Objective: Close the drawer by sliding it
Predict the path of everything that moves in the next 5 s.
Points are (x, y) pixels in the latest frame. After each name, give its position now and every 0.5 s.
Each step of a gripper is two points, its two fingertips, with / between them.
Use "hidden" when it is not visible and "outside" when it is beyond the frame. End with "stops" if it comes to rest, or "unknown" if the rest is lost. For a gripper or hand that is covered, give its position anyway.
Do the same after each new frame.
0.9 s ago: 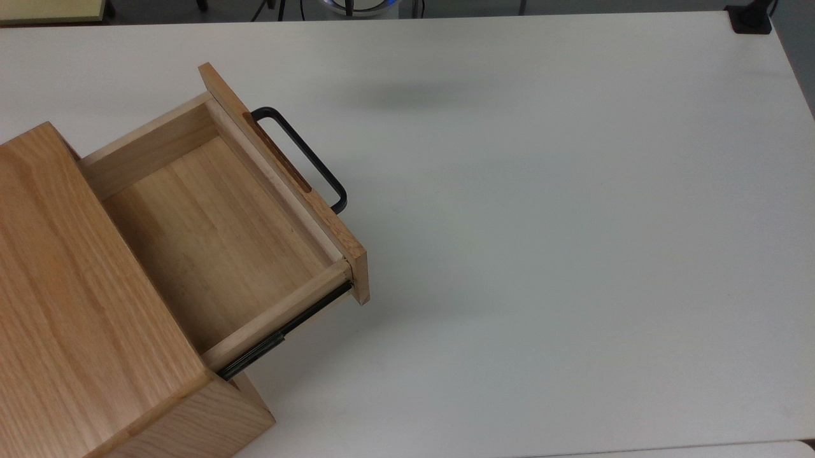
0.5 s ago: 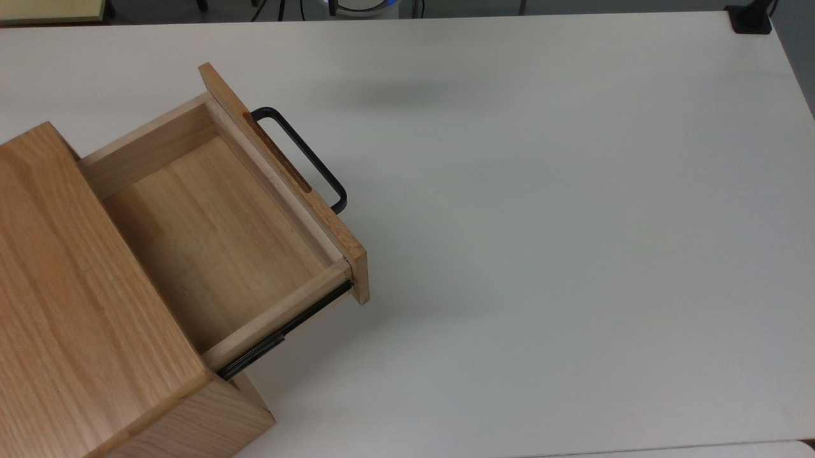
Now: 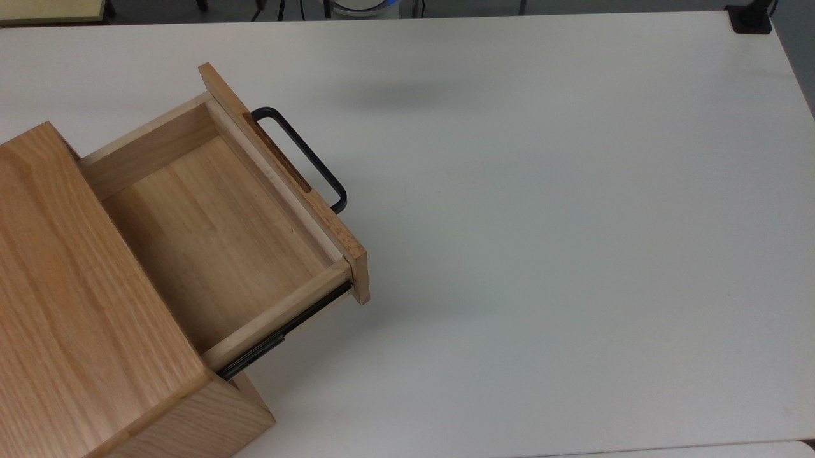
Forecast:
wooden drawer with black handle: (211, 221) (211, 221) (211, 221) (211, 221) (211, 221) (210, 222) (177, 242) (104, 288) (65, 313) stops
gripper: (266, 3)/(329, 11) (304, 23)/(306, 23) (324, 52)/(325, 53) (357, 110)/(358, 110) (354, 142)/(355, 142) (337, 168)/(337, 168) (290, 184)/(291, 184) (205, 207)/(205, 207) (155, 229)/(156, 229) (157, 231)/(158, 231) (283, 221)/(283, 221)

